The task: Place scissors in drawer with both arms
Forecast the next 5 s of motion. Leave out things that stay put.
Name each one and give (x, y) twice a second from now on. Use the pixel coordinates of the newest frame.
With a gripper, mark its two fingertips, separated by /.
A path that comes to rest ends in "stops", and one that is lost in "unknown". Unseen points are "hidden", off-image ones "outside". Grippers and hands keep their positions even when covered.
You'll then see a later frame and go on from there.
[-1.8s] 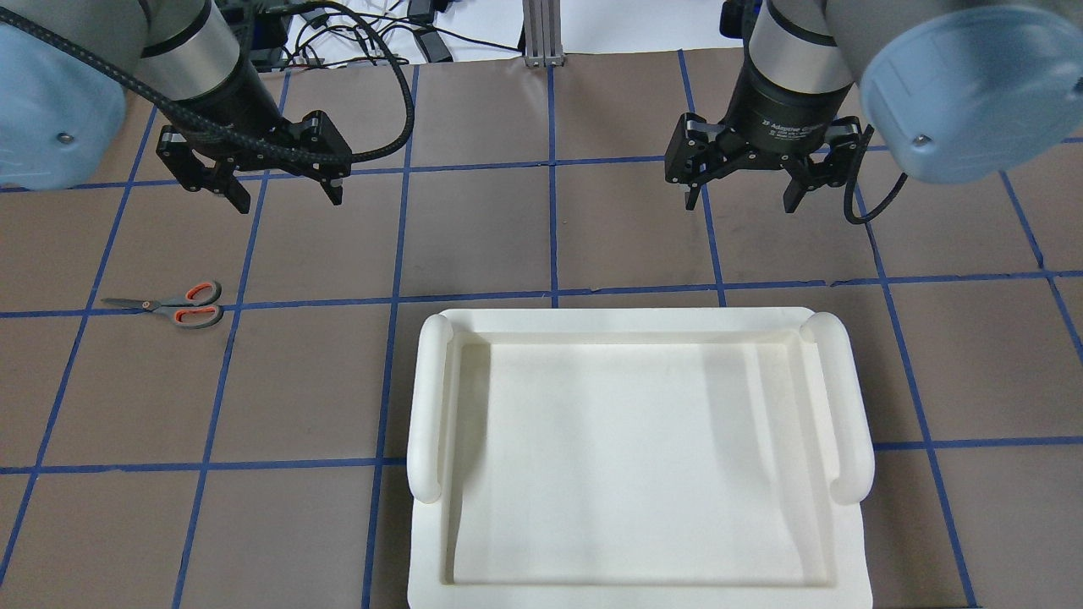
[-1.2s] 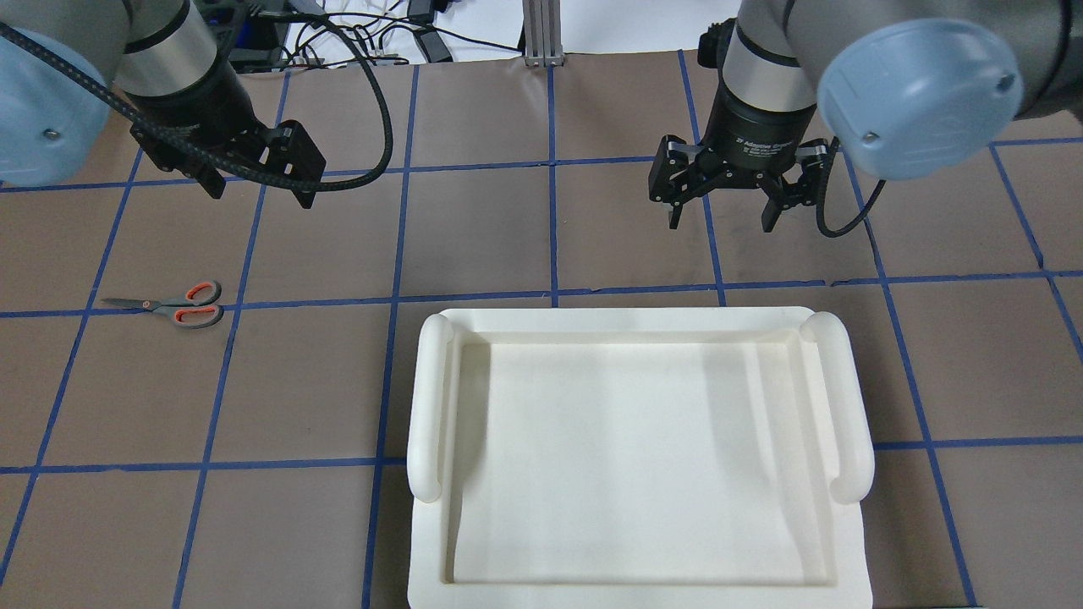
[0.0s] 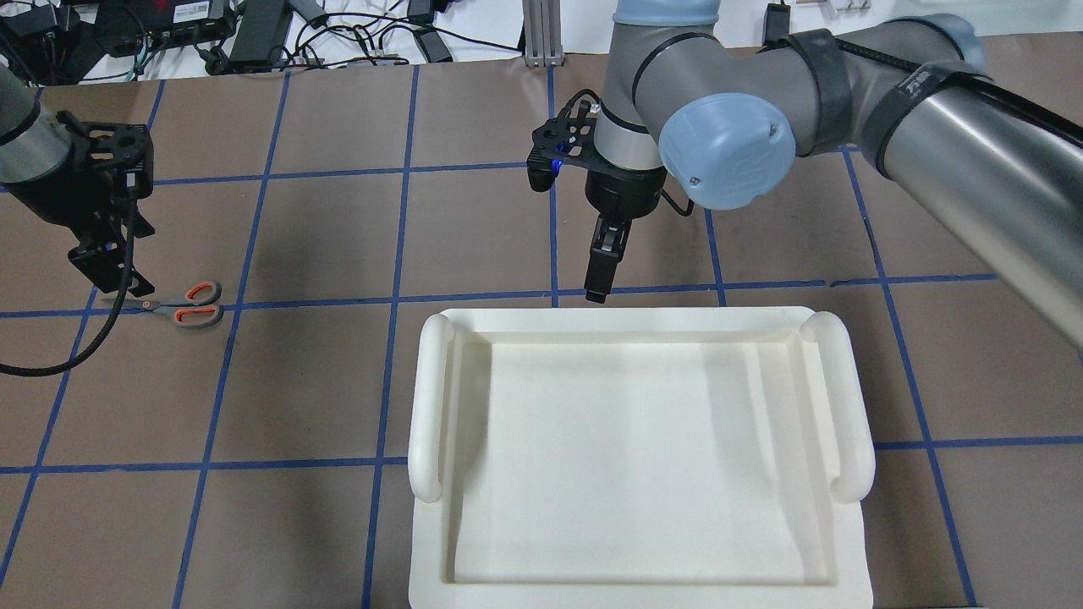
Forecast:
orange-handled scissors: (174, 306) (174, 306) (174, 306) (174, 306) (174, 306) (174, 306) (174, 306) (174, 306) (174, 306) (167, 297) (151, 267)
wooden drawer with white handle: hidden hidden hidden hidden hidden hidden (604, 379) (603, 366) (601, 354) (599, 343) (600, 333)
white tray-topped cabinet: (640, 457) (640, 457) (640, 457) (640, 457) (639, 455) (637, 444) (635, 433) (634, 411) (631, 403) (628, 400) (630, 410)
robot's left gripper: (152, 241)/(151, 294) (164, 254)/(157, 304) (168, 256)/(158, 305) (179, 262)/(160, 311) (181, 280)/(159, 327) (176, 286)/(156, 329) (179, 291)/(160, 327) (176, 295)/(161, 324) (171, 302)/(162, 317) (160, 285)/(152, 301) (146, 263)/(138, 279)
robot's right gripper: (600, 298)/(611, 248) (630, 311)/(620, 267) (634, 329)/(623, 288) (634, 338)/(624, 300) (631, 337)/(622, 302) (622, 310)/(617, 285) (619, 283)/(614, 259) (617, 269)/(612, 247) (612, 255)/(608, 232) (610, 248)/(606, 226) (608, 237)/(604, 215)

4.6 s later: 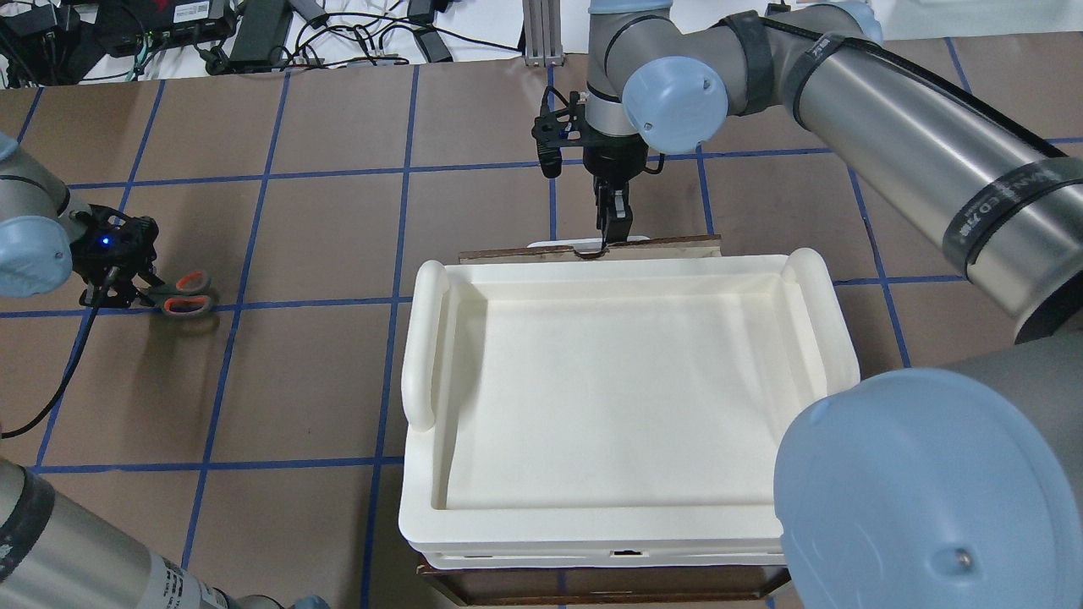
orange-handled scissors: (166, 296) (149, 262) (132, 228) (124, 199) (150, 191) (181, 183) (203, 180) (235, 179) (310, 174) (423, 196) (498, 224)
wooden drawer with white handle: (599, 342) (600, 331) (600, 321) (601, 312) stops
white tray-topped cabinet: (628, 399) (631, 411) (634, 424) (637, 436) (639, 448) (640, 457) stops
robot's left gripper: (158, 281)/(150, 298) (144, 259)/(136, 276) (123, 221)/(114, 239) (115, 192)/(106, 210) (152, 183)/(143, 201) (172, 179)/(163, 197) (193, 176)/(185, 195) (221, 177)/(213, 196) (293, 175)/(289, 194) (412, 195)/(413, 215) (489, 227)/(492, 247)
robot's right gripper: (609, 247)/(605, 225) (609, 236)/(605, 214) (613, 228)/(609, 206) (611, 220)/(607, 198) (610, 216)/(606, 194) (611, 212)/(608, 186) (616, 204)/(614, 158) (641, 159)/(641, 97) (692, 159)/(716, 90) (693, 167)/(755, 118) (696, 154)/(781, 131)

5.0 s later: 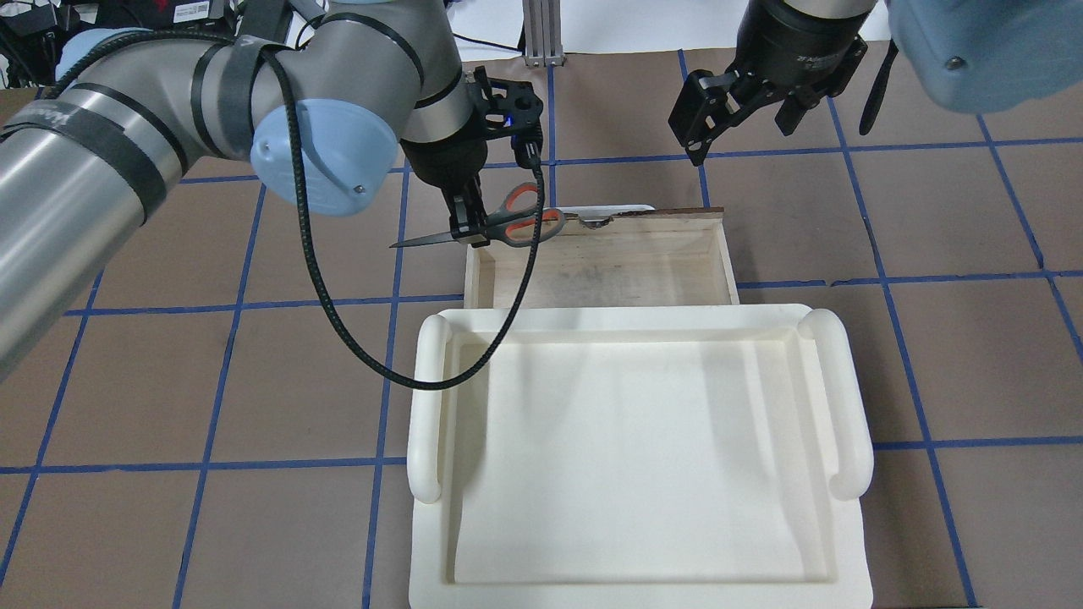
orange-handled scissors: (498, 223) (546, 244) (583, 263) (603, 278) (612, 288) (616, 296) stops
robot's left gripper: (488, 227)/(491, 247) (530, 245)/(535, 265) (562, 261)/(567, 281) (584, 271)/(589, 291) (591, 293)/(596, 312) (590, 305)/(594, 324) (591, 285)/(609, 330) (541, 249)/(568, 302) (418, 199)/(455, 246) (286, 193)/(338, 222) (234, 204)/(302, 214)
robot's right gripper: (696, 154)/(781, 130) (701, 159)/(790, 147) (714, 152)/(806, 146) (716, 153)/(808, 148) (720, 152)/(812, 146) (734, 152)/(828, 143) (734, 152)/(828, 143) (734, 152)/(828, 143) (732, 152)/(826, 144) (727, 157)/(819, 148) (725, 159)/(817, 151)

